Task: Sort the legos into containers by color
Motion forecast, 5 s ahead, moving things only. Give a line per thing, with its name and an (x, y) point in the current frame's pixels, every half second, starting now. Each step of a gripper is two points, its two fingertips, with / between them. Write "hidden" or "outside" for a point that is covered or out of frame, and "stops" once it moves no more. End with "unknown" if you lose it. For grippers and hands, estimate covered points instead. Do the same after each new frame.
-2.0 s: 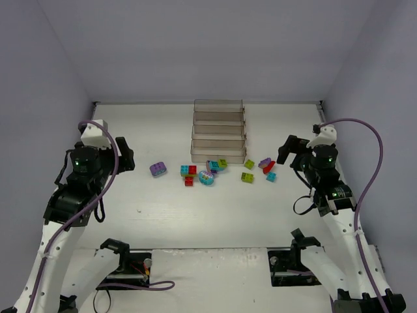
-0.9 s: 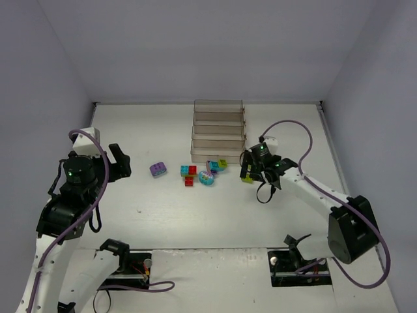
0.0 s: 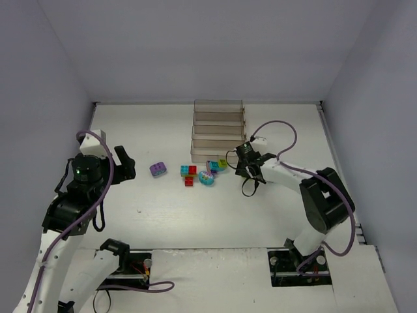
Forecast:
lime green square brick: hidden (249, 164) (249, 164) (249, 164) hidden (249, 164) hidden hidden hidden (235, 155) (235, 155)
robot's left gripper: (114, 164)/(134, 161) (119, 164)/(139, 161) (121, 165)/(140, 161) (125, 165)/(144, 162) (127, 165)/(146, 162) (127, 169)/(146, 166) (127, 169)/(146, 166) (131, 170)/(149, 167) (131, 169)/(150, 166) (129, 171)/(148, 168) (133, 172)/(151, 168)
robot's right gripper: (241, 173)/(250, 175) (228, 130)/(237, 131) (220, 143)/(233, 143) (238, 141)/(252, 139) (243, 161)/(254, 155) (242, 167)/(252, 161) (245, 166)/(250, 163) (243, 166)/(248, 164) (236, 139)/(241, 138) (230, 145)/(241, 145) (254, 148)/(266, 150)

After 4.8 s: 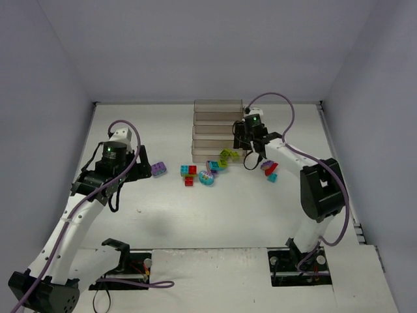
small teal square brick: (272, 177) (272, 177) hidden hidden hidden hidden hidden hidden hidden (218, 140) (218, 140)
robot's right gripper: (236, 143)/(248, 144) (266, 164)/(278, 168) (268, 178)/(275, 181) (268, 179)/(273, 180) (253, 154)/(259, 155) (235, 133)/(240, 134) (225, 132)/(230, 132) (221, 134)/(232, 134) (204, 158)/(219, 154) (198, 181)/(211, 175) (202, 185)/(208, 182)

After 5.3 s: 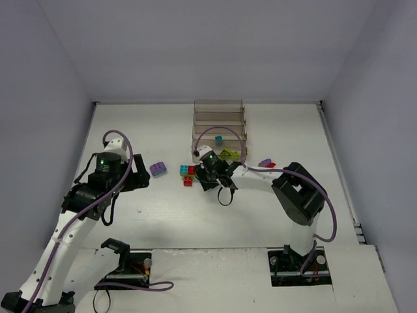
rounded teal brick with flower print: hidden (215, 143) (228, 125) (228, 133) (227, 139) stops
robot's left gripper: (130, 179)/(149, 176) (131, 181)/(149, 178) (133, 180)/(152, 178) (135, 179)/(153, 176) (137, 177)/(157, 172) (145, 172)/(164, 165) (152, 168)/(169, 160) (159, 167)/(169, 163) (194, 116)/(206, 115) (204, 119)/(215, 120) (205, 114)/(216, 114)
robot's right gripper: (203, 185)/(209, 182) (214, 150)/(221, 146) (227, 131)/(233, 127) (228, 135)/(233, 132) (226, 135)/(235, 129) (240, 130)/(254, 126) (249, 155)/(263, 152) (252, 161)/(266, 157) (253, 163)/(267, 159) (251, 168)/(265, 164) (249, 170)/(263, 166)

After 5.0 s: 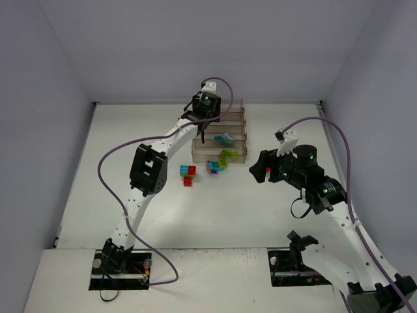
long red brick: (188, 181) (188, 181) (188, 181) (188, 181) (188, 181) (190, 173) (200, 147) (210, 144) (217, 145) (227, 138) (227, 118)
joined lime and teal bricks: (187, 172) (187, 172) (187, 172) (187, 172) (187, 172) hidden (199, 136) (206, 136) (211, 138) (204, 137) (183, 136)
robot's left gripper: (205, 113)/(216, 114) (201, 116)/(218, 117) (178, 130)/(199, 129) (179, 169)/(199, 168) (182, 174)/(200, 174) (185, 167)/(197, 167) (191, 140)/(202, 137) (205, 142)/(215, 137) (207, 143)/(217, 138) (202, 144)/(212, 139) (177, 141)/(188, 137)
robot's right gripper: (250, 170)/(263, 166) (248, 172)/(263, 168) (247, 172)/(263, 168) (246, 173)/(261, 169) (246, 174)/(261, 171) (244, 173)/(257, 170) (223, 161)/(234, 154) (213, 150)/(225, 143) (215, 147)/(219, 144) (226, 142)/(228, 142) (226, 120)/(227, 119)

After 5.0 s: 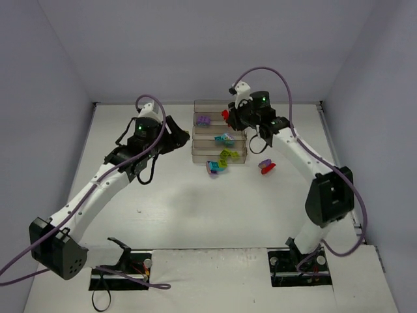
long red brick: (227, 117) (220, 104) hidden hidden hidden (229, 112) (229, 112) hidden (229, 112) stops
red square brick: hidden hidden hidden hidden hidden hidden hidden (207, 120) (208, 123) (212, 134) (214, 146)
joined lime and teal bricks: (183, 136) hidden hidden hidden hidden hidden (204, 128) (208, 125) (209, 128) (214, 138) (216, 151)
robot's left gripper: (177, 141)/(188, 137) (177, 151)/(189, 150) (177, 154)/(189, 153) (176, 156)/(188, 156) (177, 156)/(188, 155) (188, 141)/(198, 141) (203, 129)/(210, 126) (208, 129)/(215, 124) (208, 132)/(215, 127) (193, 123)/(203, 126) (200, 131)/(204, 145)
robot's right gripper: (226, 120)/(227, 119) (220, 105)/(221, 104) (221, 108)/(221, 107) (224, 105)/(226, 103) (223, 105)/(229, 98) (220, 109)/(230, 99) (210, 132)/(219, 118) (205, 135)/(211, 121) (207, 131)/(210, 125) (212, 141)/(215, 136) (216, 154)/(218, 148)

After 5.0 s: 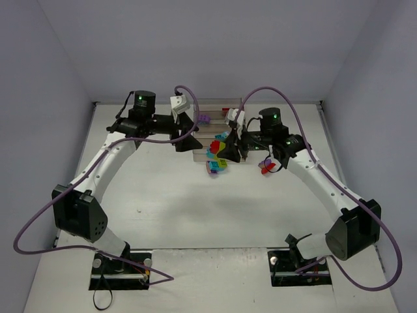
red square brick: (214, 147) (215, 150) (214, 152) (214, 152) (202, 139) hidden hidden hidden hidden hidden (199, 110)
joined lime and teal bricks: (216, 152) (216, 155) (216, 157) (216, 157) (220, 162) (224, 161) (228, 161) (229, 163) (229, 163) (227, 160) (225, 160)
robot's left gripper: (201, 132)/(204, 146) (213, 145)/(212, 159) (217, 150)/(217, 160) (218, 153)/(217, 158) (207, 143)/(207, 147) (204, 99)/(207, 101) (204, 86)/(208, 87) (204, 99)/(208, 100) (203, 101)/(212, 103) (207, 104)/(213, 111) (204, 134)/(206, 144)
robot's right gripper: (217, 155)/(218, 149) (216, 161)/(216, 155) (215, 162)/(216, 156) (216, 162)/(217, 157) (222, 166)/(223, 160) (227, 161)/(229, 156) (229, 165)/(231, 160) (230, 166)/(233, 162) (231, 166)/(233, 162) (229, 164)/(231, 159) (225, 163)/(226, 158)

